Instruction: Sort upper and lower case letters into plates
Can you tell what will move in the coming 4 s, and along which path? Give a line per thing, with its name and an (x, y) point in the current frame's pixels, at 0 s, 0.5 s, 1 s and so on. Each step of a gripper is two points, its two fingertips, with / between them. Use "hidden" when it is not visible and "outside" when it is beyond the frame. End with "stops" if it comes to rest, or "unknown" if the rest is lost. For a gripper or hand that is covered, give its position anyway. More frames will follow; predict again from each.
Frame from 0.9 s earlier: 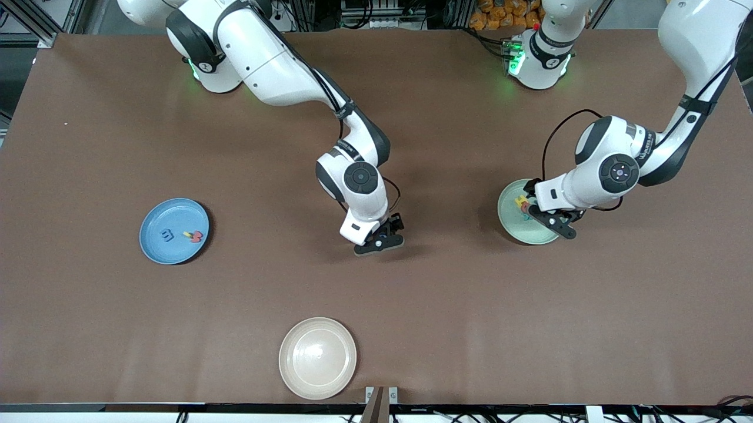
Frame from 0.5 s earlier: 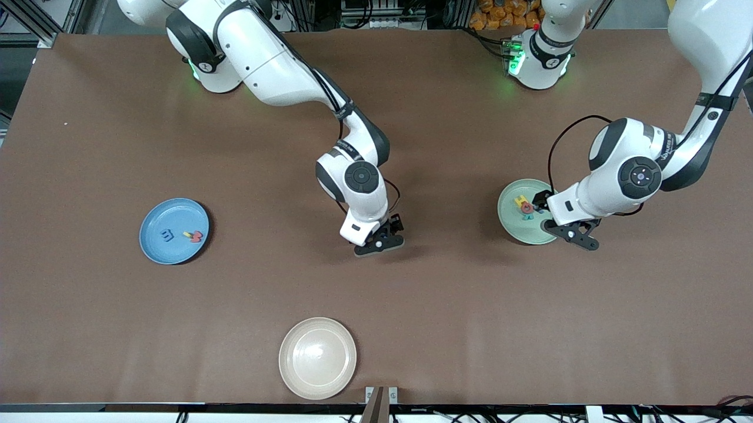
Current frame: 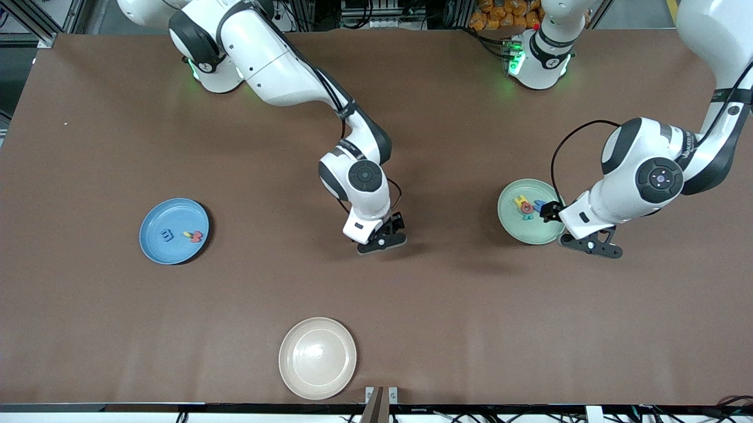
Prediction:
robot's left gripper: (547, 220)/(582, 228) (553, 228)/(590, 235) (581, 226)/(622, 227) (608, 201)/(651, 199) (627, 167)/(671, 163) (624, 160)/(671, 160) stops
robot's right gripper: (364, 240)/(393, 232) (375, 240)/(386, 237) (356, 246)/(368, 243) (256, 251)/(269, 249) (188, 246)/(201, 244) (161, 243)/(192, 237) (134, 224)/(171, 218) (60, 202)/(105, 196) (2, 165)/(56, 159)

